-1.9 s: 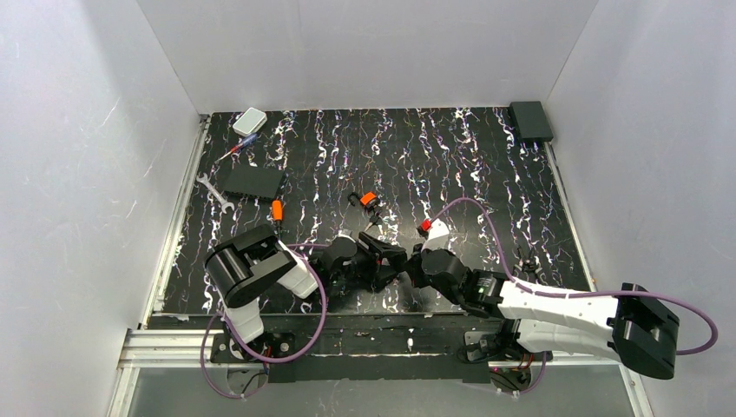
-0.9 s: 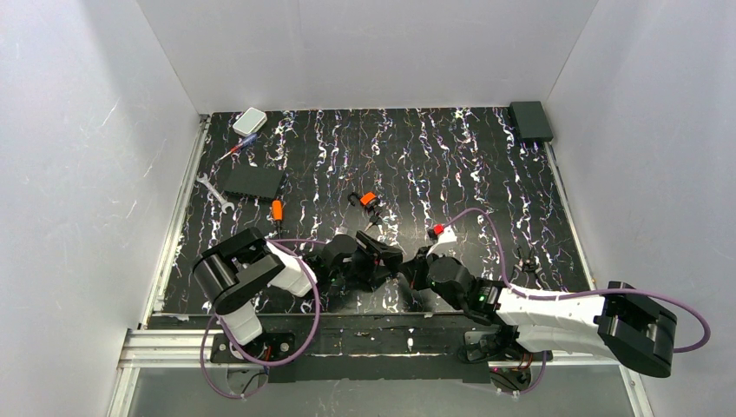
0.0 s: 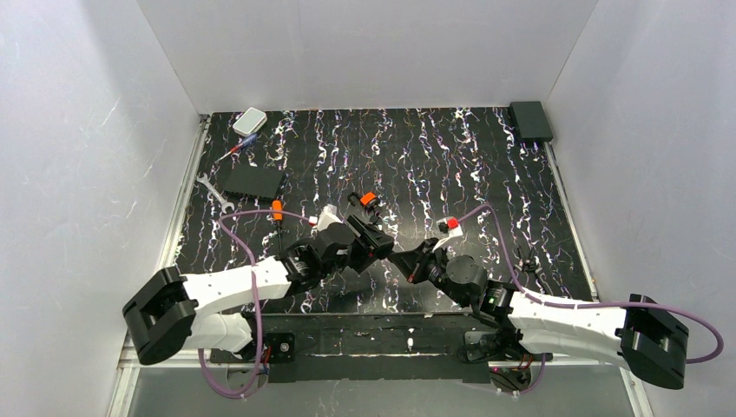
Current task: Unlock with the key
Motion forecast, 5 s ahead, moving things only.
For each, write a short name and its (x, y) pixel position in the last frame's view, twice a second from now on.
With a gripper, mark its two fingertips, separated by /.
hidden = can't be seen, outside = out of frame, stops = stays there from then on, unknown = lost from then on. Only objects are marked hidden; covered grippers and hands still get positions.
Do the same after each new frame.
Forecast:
black padlock with key: (373, 236) (367, 223) (367, 218) (368, 212) (371, 204) (369, 210) (372, 237) (381, 252) (388, 256) (392, 261) (395, 265)
robot's left gripper: (384, 253)/(394, 243) (377, 240)/(391, 232) (378, 233)/(392, 227) (380, 224)/(395, 221) (384, 213)/(397, 213) (384, 230)/(395, 234) (381, 254)/(394, 260) (381, 260)/(396, 267) (389, 263)/(405, 271) (391, 265)/(407, 274) (388, 270)/(404, 280)
robot's right gripper: (392, 253)/(392, 253) (387, 244)/(387, 244) (387, 239)/(387, 239) (388, 234)/(388, 234) (390, 226)/(390, 226) (390, 239)/(391, 234) (419, 246)/(429, 235) (405, 246)/(423, 235) (393, 257)/(410, 246) (390, 257)/(405, 249) (389, 264)/(396, 261)

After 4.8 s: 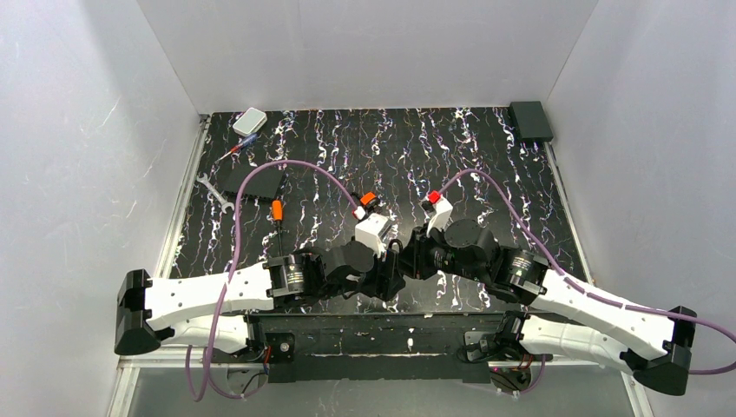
black padlock with key: (394, 265) (397, 265) (410, 268) (414, 269) (419, 271) (422, 272) (420, 277) (417, 280) (413, 281) stops
robot's left gripper: (388, 270)/(404, 280) (393, 269)/(409, 278) (379, 249)/(400, 265) (392, 261)/(407, 282) (413, 277)/(419, 290) (418, 279)/(421, 289) (413, 284)/(414, 286) (409, 283)/(411, 285) stops
robot's right gripper: (390, 263)/(394, 261) (397, 258)/(398, 258) (413, 260)/(414, 259) (416, 263)/(417, 262) (418, 265)/(418, 264) (422, 265)/(422, 262) (440, 256)/(449, 237) (417, 260)/(427, 249) (414, 264)/(423, 255) (406, 273)/(418, 262) (396, 265)/(410, 255)

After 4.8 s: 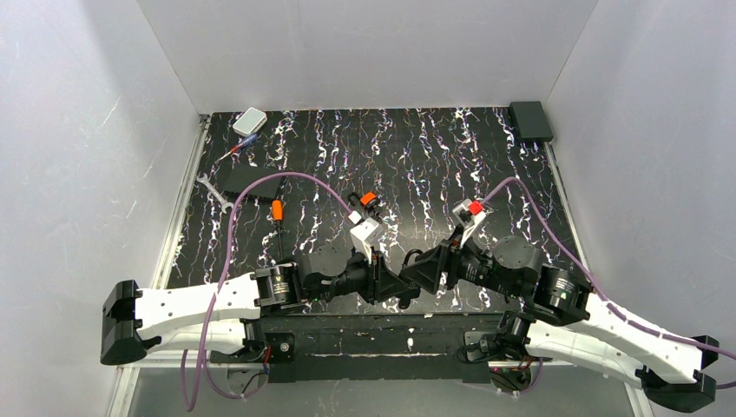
black padlock with key: (411, 281) (408, 282) (408, 286) (408, 289) (404, 282) (404, 264) (422, 234) stops
robot's left gripper: (406, 283)/(407, 285) (404, 283)/(406, 285) (401, 285)/(403, 286) (402, 288)/(403, 289) (400, 273)/(402, 275) (403, 261)/(405, 262) (421, 240)/(423, 240) (413, 230)/(423, 228) (387, 210)/(414, 213) (311, 194)/(345, 205) (267, 182)/(306, 191)
robot's right gripper: (402, 269)/(416, 258) (395, 265)/(409, 255) (386, 260)/(403, 251) (392, 265)/(409, 256) (419, 240)/(443, 234) (463, 234)/(484, 236) (460, 240)/(482, 243) (461, 241)/(483, 244) (457, 239)/(481, 242) (454, 235)/(478, 237) (442, 234)/(469, 234)

